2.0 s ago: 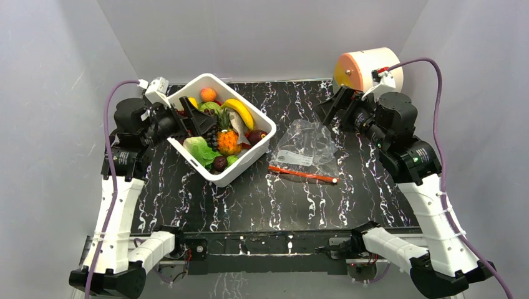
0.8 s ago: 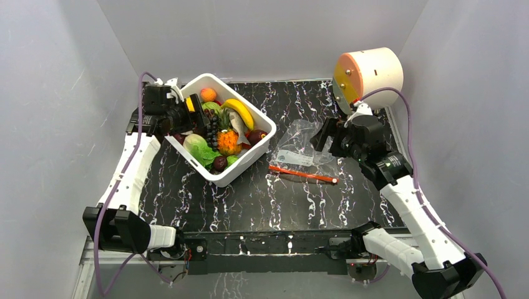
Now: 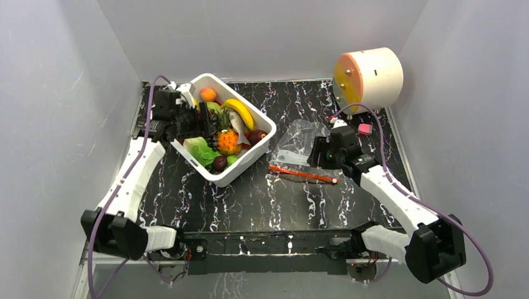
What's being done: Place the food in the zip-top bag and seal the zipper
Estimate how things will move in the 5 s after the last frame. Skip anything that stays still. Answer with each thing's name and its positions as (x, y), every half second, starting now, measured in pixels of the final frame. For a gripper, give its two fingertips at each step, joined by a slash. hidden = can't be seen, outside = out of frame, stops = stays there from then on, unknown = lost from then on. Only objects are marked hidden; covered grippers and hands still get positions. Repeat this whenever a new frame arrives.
yellow banana: (241, 111) (241, 111) (241, 111) (241, 111) (241, 111) (239, 108) (230, 105) (219, 117) (210, 134) (209, 138) (207, 140)
robot's left gripper: (199, 131)/(214, 129) (215, 99)/(226, 94) (226, 108)/(232, 100) (230, 109)/(235, 100) (232, 107)/(235, 101) (229, 97)/(231, 92) (220, 94)/(224, 90) (210, 111)/(216, 108) (201, 126)/(207, 123) (199, 130)/(206, 128) (200, 131)/(206, 128)
robot's right gripper: (309, 160)/(320, 161) (308, 155)/(319, 155) (309, 153)/(321, 153) (308, 153)/(321, 152) (309, 152)/(321, 152) (310, 153)/(323, 153) (314, 154)/(328, 152) (311, 156)/(324, 151) (294, 176)/(301, 164) (294, 179)/(298, 165) (299, 167)/(300, 165)

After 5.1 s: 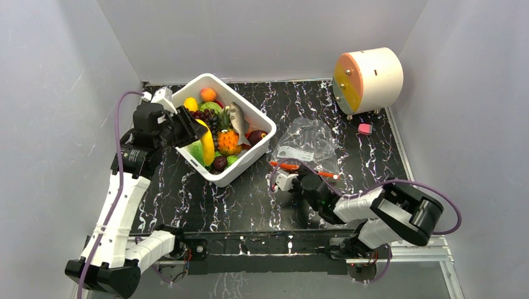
yellow banana: (207, 141) (218, 141) (231, 143) (243, 145) (251, 128) (260, 123) (266, 133) (270, 145) (284, 167) (284, 162) (288, 170)
clear zip-top bag with orange zipper: (306, 149) (292, 148) (284, 148) (286, 153) (282, 156) (279, 159) stops
robot's left gripper: (200, 131)/(206, 129) (207, 132)/(213, 130) (225, 129)/(229, 128) (238, 134)/(239, 132) (244, 112)/(244, 110) (254, 108)/(255, 109) (264, 129)/(266, 131) (265, 139)/(268, 142) (254, 135)/(264, 140) (253, 145)/(264, 147) (259, 151)/(259, 151)
robot's right gripper: (299, 166)/(300, 165) (291, 142)/(291, 142) (292, 137)/(292, 137) (291, 142)/(291, 142) (280, 144)/(280, 144) (278, 143)/(278, 143) (277, 142)/(277, 142) (278, 144)/(278, 144) (282, 146)/(282, 146) (285, 146)/(285, 146) (293, 152)/(293, 152)

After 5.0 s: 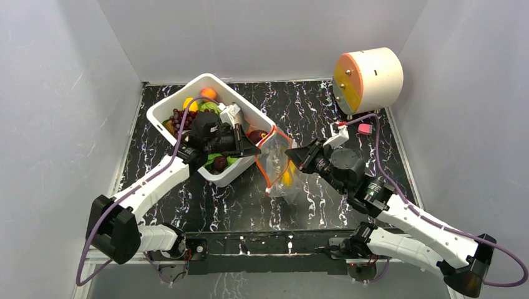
clear zip-top bag with orange zipper: (279, 164) (286, 162) (289, 163) (290, 165) stops
gray toy fish: (237, 122) (237, 122) (237, 122) (237, 122) (237, 122) (239, 122) (242, 121) (242, 121) (242, 121) (239, 121) (238, 135)
robot's left gripper: (261, 151)/(261, 151) (258, 148)/(263, 148) (247, 136)/(257, 135) (231, 129)/(244, 126) (231, 124)/(244, 121) (235, 123)/(244, 121) (238, 122)/(241, 121) (238, 120)/(241, 119) (237, 120)/(240, 119) (232, 117)/(234, 116) (231, 132)/(233, 132)
robot's right gripper: (288, 151)/(288, 151) (303, 149)/(303, 149) (303, 152)/(303, 152) (302, 153)/(302, 153) (302, 153)/(302, 153) (301, 154)/(301, 154) (301, 154)/(301, 154) (301, 154)/(301, 154) (300, 155)/(300, 155) stops

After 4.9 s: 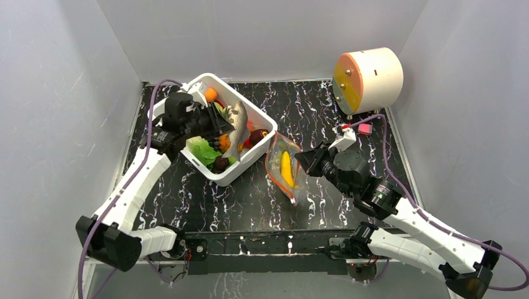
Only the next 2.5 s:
yellow banana: (287, 168) (292, 159) (287, 161) (280, 166) (276, 169) (278, 170)
clear zip-top bag with orange zipper: (286, 168) (287, 161) (281, 163) (274, 165) (269, 167) (267, 168)
gray toy fish: (237, 130) (244, 155) (248, 160) (251, 161) stops
robot's left gripper: (231, 128)/(233, 127) (238, 152)/(239, 151) (245, 161)/(246, 161) (249, 159)/(250, 159) (249, 150)/(250, 150) (252, 151)/(253, 150)
robot's right gripper: (297, 155)/(297, 155) (296, 148)/(296, 148) (286, 143)/(286, 143) (273, 146)/(273, 146) (264, 150)/(264, 150) (259, 151)/(259, 151)

